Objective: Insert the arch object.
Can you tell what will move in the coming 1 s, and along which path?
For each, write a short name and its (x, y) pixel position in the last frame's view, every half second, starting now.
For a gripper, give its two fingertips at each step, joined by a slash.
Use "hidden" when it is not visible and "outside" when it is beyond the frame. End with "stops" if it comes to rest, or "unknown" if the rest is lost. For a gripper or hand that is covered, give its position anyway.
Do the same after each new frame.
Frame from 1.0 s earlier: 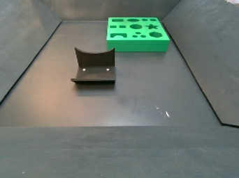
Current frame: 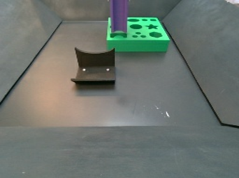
purple arch peg: (119, 12) (118, 16) (121, 18)
robot gripper: (109, 1)/(130, 1) (107, 5)/(128, 4) (111, 8)/(132, 7)

